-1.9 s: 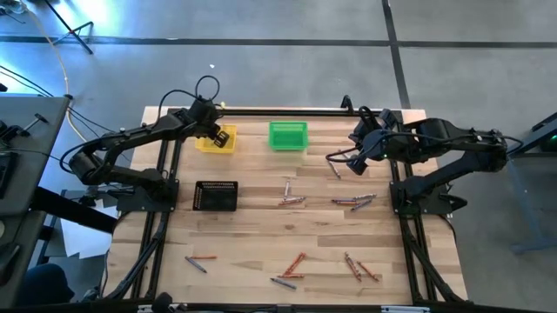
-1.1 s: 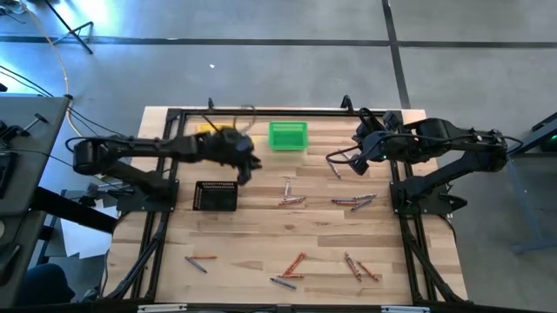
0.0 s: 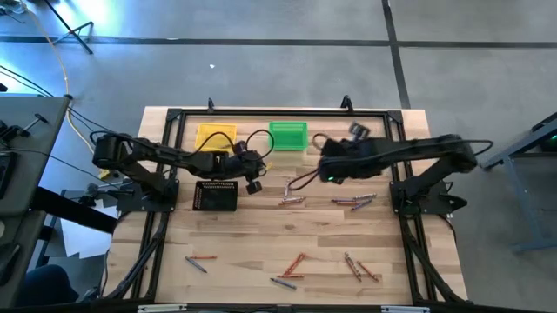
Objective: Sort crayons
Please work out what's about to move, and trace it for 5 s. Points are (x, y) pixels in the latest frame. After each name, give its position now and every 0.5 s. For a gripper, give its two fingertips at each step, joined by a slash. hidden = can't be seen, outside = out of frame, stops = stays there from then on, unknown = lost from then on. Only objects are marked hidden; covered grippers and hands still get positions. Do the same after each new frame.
robot's left gripper: (261, 163)/(263, 168) (239, 165)/(241, 169) (235, 162)/(237, 166) stops
robot's right gripper: (337, 147)/(338, 146) (303, 167)/(303, 167) (299, 176)/(298, 169) (292, 182)/(288, 173) (294, 187)/(287, 179) (293, 193)/(286, 185) (293, 192)/(289, 187) (293, 193)/(291, 189) (292, 190)/(292, 189) (289, 184)/(289, 184) (283, 143)/(283, 143)

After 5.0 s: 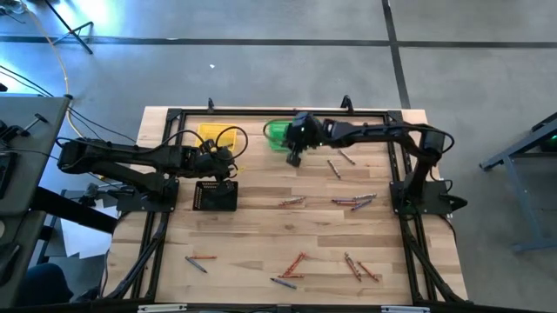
pink crayon: hidden (296, 129) (296, 133) (295, 135) (294, 137) (292, 141) stops
robot's left gripper: (231, 164)/(234, 168) (232, 164)/(234, 168) (231, 164)/(234, 168) (231, 164)/(234, 168) (231, 164)/(234, 168) (232, 166)/(234, 171) (248, 177)/(249, 182) (273, 192)/(273, 197) (287, 195)/(286, 200) (294, 193)/(293, 198) (295, 198)/(295, 203)
robot's right gripper: (283, 143)/(283, 143) (296, 129)/(296, 128) (296, 137)/(297, 135) (295, 138)/(296, 137) (295, 138)/(296, 137) (291, 138)/(294, 131) (303, 154)/(305, 148) (339, 172)/(341, 166) (365, 166)/(369, 160) (351, 174)/(354, 169) (348, 173)/(351, 168)

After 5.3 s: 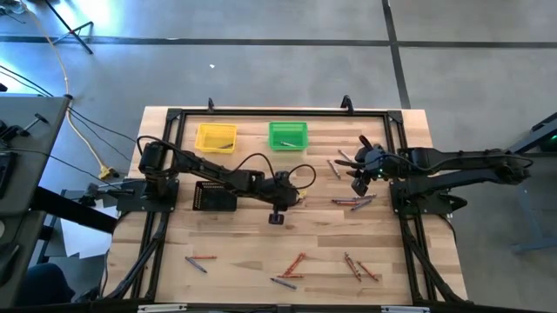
orange crayon: (290, 203) (291, 204) (292, 206) (292, 204) hidden hidden hidden hidden hidden (215, 200) (215, 200)
robot's left gripper: (296, 200)/(295, 205) (293, 203)/(292, 208) (290, 203)/(289, 207) (286, 205)/(286, 205) (280, 199)/(280, 199) (230, 183)/(230, 183) (212, 191)/(212, 191) (213, 192)/(213, 194) (215, 196)/(216, 200) (266, 181)/(266, 185) (285, 182)/(285, 187)

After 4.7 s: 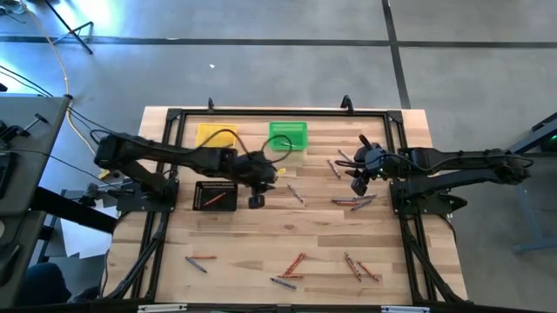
pink crayon: (296, 193) (296, 193) (296, 193) (296, 193) (296, 191) (297, 191) (298, 190) (299, 189) (295, 171) (288, 138) (286, 129)
robot's left gripper: (275, 183)/(275, 187) (292, 182)/(291, 188) (296, 189)/(294, 197) (297, 184)/(295, 191) (291, 183)/(290, 191) (289, 186)/(288, 190) (290, 188)/(290, 190) (289, 191)/(289, 192) (292, 177)/(292, 177) (282, 134)/(282, 134) (280, 134)/(280, 134)

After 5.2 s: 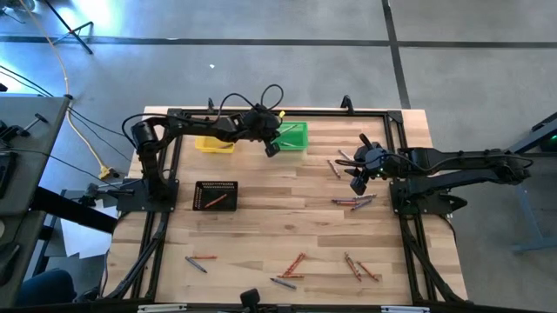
pink crayon: (334, 170) (334, 170) hidden hidden hidden hidden hidden hidden hidden hidden (287, 140)
robot's left gripper: (279, 133)/(280, 134) (280, 132)/(282, 136) (291, 159)/(291, 163) (279, 182)/(279, 187) (272, 189)/(272, 195) (269, 194)/(269, 200) (269, 194)/(269, 200) (269, 194)/(269, 200) (266, 194)/(266, 199) (263, 191)/(263, 196) (261, 191)/(262, 196)
robot's right gripper: (346, 171)/(349, 165) (346, 171)/(349, 165) (348, 166)/(353, 161) (337, 178)/(342, 174) (334, 173)/(339, 169) (334, 173)/(336, 171) (333, 172)/(333, 172) (304, 136)/(305, 136) (292, 130)/(292, 130) (289, 135)/(291, 133) (306, 145)/(310, 140)

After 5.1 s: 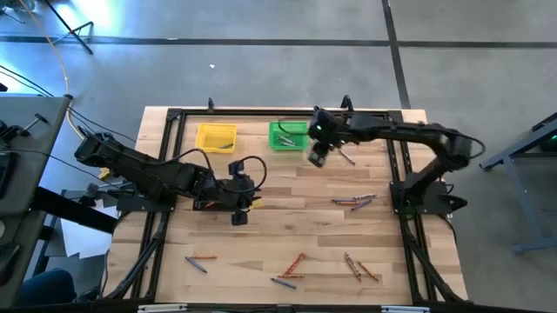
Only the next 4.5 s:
robot's right gripper: (315, 152)/(318, 146) (347, 188)/(350, 183) (362, 204)/(364, 198) (363, 205)/(363, 198) (361, 205)/(363, 199) (342, 203)/(343, 196) (341, 198)/(342, 191) (341, 197)/(341, 191) (336, 198)/(337, 191) (341, 200)/(342, 194)

